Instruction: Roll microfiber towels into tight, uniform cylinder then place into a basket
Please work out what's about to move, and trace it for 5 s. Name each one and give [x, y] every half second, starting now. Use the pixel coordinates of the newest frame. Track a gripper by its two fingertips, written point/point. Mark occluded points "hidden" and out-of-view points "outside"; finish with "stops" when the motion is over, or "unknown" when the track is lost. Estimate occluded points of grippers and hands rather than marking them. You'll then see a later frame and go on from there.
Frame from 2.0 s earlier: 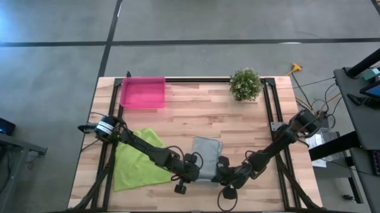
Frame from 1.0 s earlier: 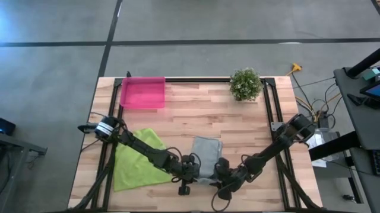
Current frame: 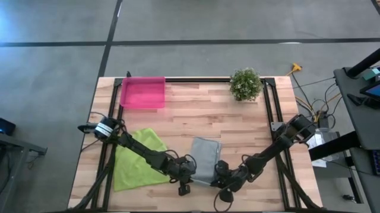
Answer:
robot's right gripper: [211, 186]/[211, 186] [209, 190]/[209, 190] [209, 188]/[209, 188] [209, 188]/[209, 188] [210, 188]/[210, 188] [210, 188]/[210, 188] [210, 188]/[210, 186] [202, 180]/[202, 177] [191, 189]/[191, 186] [197, 188]/[196, 185] [202, 193]/[200, 186]

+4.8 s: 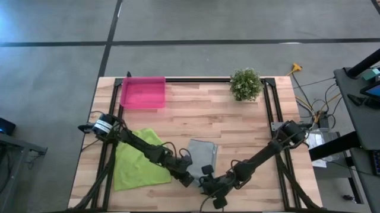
robot's left gripper: [189, 183]/[189, 183] [191, 183]/[191, 183] [195, 182]/[195, 182] [195, 180]/[195, 180] [195, 180]/[195, 180] [195, 179]/[195, 179] [194, 179]/[194, 179] [186, 187]/[186, 187] [180, 178]/[180, 178] [180, 171]/[178, 176] [189, 176]/[187, 181]
robot's right gripper: [201, 193]/[199, 187] [201, 186]/[199, 179] [206, 188]/[204, 182] [204, 185]/[203, 178] [201, 181]/[201, 174] [204, 184]/[203, 179] [204, 184]/[204, 181] [203, 193]/[203, 192] [204, 191]/[204, 191] [209, 191]/[209, 191] [208, 186]/[208, 186]

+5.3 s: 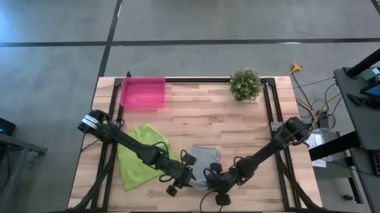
robot's left gripper: [196, 180]/[193, 186] [194, 183]/[191, 188] [191, 185]/[189, 190] [190, 187]/[188, 192] [190, 185]/[188, 190] [193, 181]/[193, 186] [193, 178]/[193, 183] [196, 176]/[196, 181] [195, 182]/[195, 182] [192, 186]/[192, 186] [195, 181]/[195, 181]
robot's right gripper: [207, 188]/[207, 188] [207, 189]/[207, 189] [206, 188]/[206, 188] [207, 186]/[207, 185] [208, 185]/[208, 185] [208, 182]/[208, 182] [209, 183]/[209, 183] [210, 184]/[210, 184] [213, 187]/[213, 183] [216, 189]/[215, 182] [212, 194]/[210, 187]

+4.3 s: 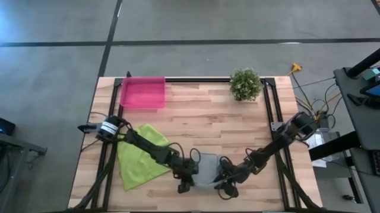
robot's left gripper: [193, 185]/[193, 185] [193, 184]/[193, 184] [195, 181]/[195, 181] [194, 182]/[194, 182] [194, 182]/[194, 182] [194, 180]/[194, 180] [195, 178]/[195, 178] [197, 180]/[197, 180] [196, 182]/[191, 187] [199, 182]/[192, 189] [200, 177]/[194, 185]
robot's right gripper: [215, 188]/[214, 182] [216, 191]/[213, 184] [209, 191]/[208, 184] [208, 188]/[207, 180] [207, 190]/[207, 184] [207, 190]/[207, 190] [210, 190]/[210, 189] stops

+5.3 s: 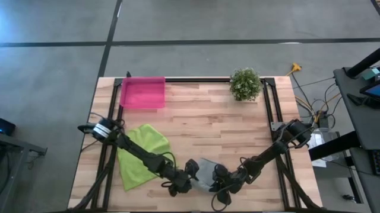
robot's left gripper: [199, 179]/[192, 187] [198, 179]/[193, 187] [196, 183]/[195, 186] [194, 187]/[194, 187] [194, 186]/[194, 186] [196, 185]/[196, 185] [198, 184]/[198, 184] [197, 185]/[197, 185] [197, 183]/[197, 183] stops
robot's right gripper: [211, 190]/[211, 190] [211, 190]/[211, 190] [211, 190]/[211, 190] [210, 191]/[210, 190] [215, 190]/[215, 186] [217, 189]/[217, 184] [212, 193]/[211, 187] [213, 190]/[213, 179] [218, 192]/[218, 186] [217, 193]/[217, 187] [215, 194]/[214, 186]

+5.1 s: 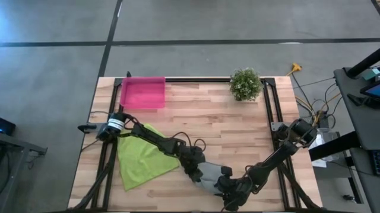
robot's left gripper: [199, 181]/[199, 181] [199, 181]/[199, 181] [197, 183]/[197, 183] [198, 183]/[198, 184] [196, 181]/[196, 181] [197, 178]/[196, 178] [200, 182]/[195, 187] [202, 180]/[195, 188] [202, 183]/[195, 191] [203, 181]/[197, 189] [201, 183]/[198, 187]
robot's right gripper: [215, 194]/[214, 187] [215, 191]/[215, 189] [215, 192]/[215, 192] [218, 193]/[218, 193] [218, 193]/[218, 193] [217, 192]/[217, 192] stops

